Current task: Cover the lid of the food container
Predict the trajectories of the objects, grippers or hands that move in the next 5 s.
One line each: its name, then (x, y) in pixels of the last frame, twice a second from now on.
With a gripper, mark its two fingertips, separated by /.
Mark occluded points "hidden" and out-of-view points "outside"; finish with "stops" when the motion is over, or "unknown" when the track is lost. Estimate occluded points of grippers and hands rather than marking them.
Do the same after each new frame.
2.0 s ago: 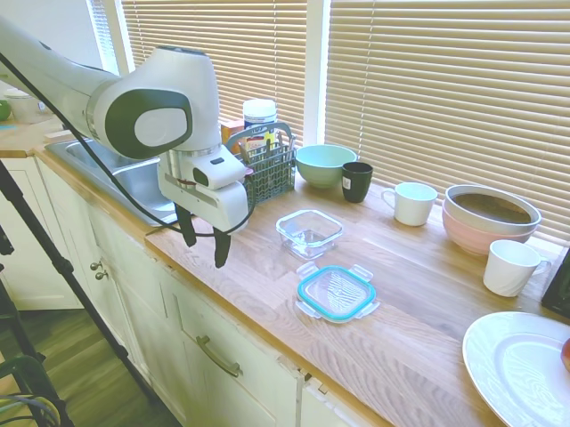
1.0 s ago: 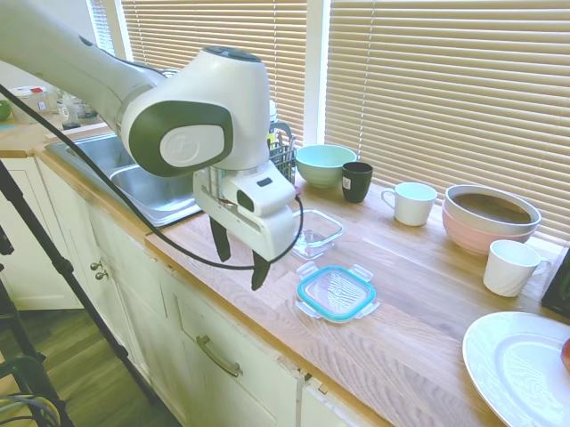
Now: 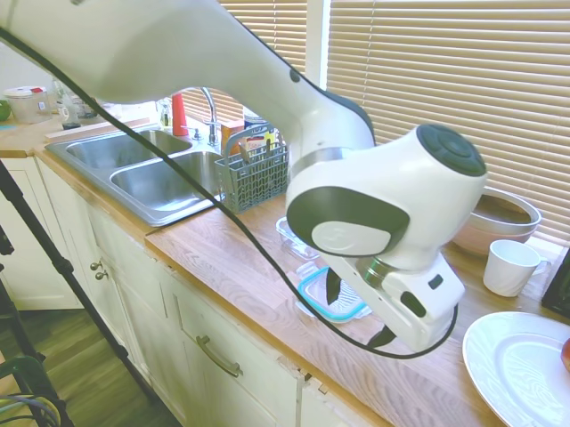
clear lid with blue rim: (336, 293) (336, 293) (336, 293) (335, 292) (332, 290) (325, 286) (319, 283) (315, 282) (313, 279) (315, 272) (324, 257)
gripper: (368, 338)/(334, 300) (382, 328)/(349, 293) (377, 312)/(345, 279) (374, 310)/(343, 278) (370, 308)/(340, 275) (363, 305)/(340, 280) (353, 301)/(342, 288) (345, 294)/(344, 293) (340, 290)/(340, 290) (339, 263)/(339, 263) (338, 233)/(338, 233)

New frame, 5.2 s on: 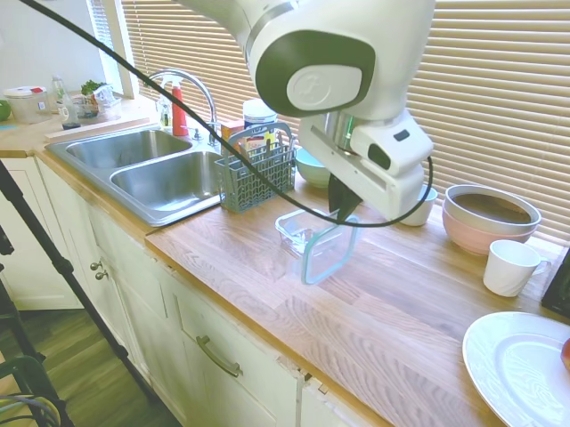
clear lid with blue rim: (330, 250) (333, 222) (328, 209) (329, 214) (324, 209) (319, 203) (323, 204) (325, 210) (324, 212) (324, 209) (319, 209)
gripper: (340, 220)/(340, 220) (343, 186)/(343, 186) (339, 171)/(339, 171) (338, 177)/(338, 177) (332, 174)/(332, 174) (322, 165)/(322, 165) (333, 164)/(333, 164) (336, 171)/(336, 171) (334, 177)/(334, 177) (330, 172)/(330, 172) (318, 172)/(318, 172)

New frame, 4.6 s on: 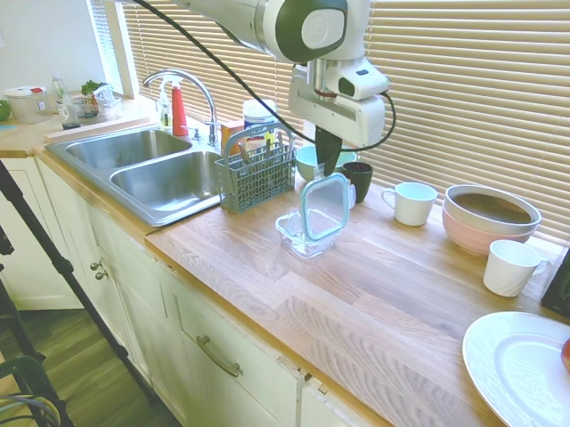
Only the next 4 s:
clear lid with blue rim: (324, 207) (318, 209) (313, 213) (314, 219) (315, 224) (320, 224) (321, 222) (324, 226) (328, 229)
clear glass food container: (308, 233) (308, 233) (308, 233) (311, 234) (313, 235) (318, 234) (320, 234) (323, 236) (326, 238)
gripper: (329, 170)/(329, 170) (314, 173)/(314, 173) (304, 178)/(304, 178) (297, 191)/(297, 191) (298, 202)/(298, 202) (303, 202)/(303, 202) (306, 198)/(306, 198) (307, 202)/(306, 202) (314, 206)/(303, 200)

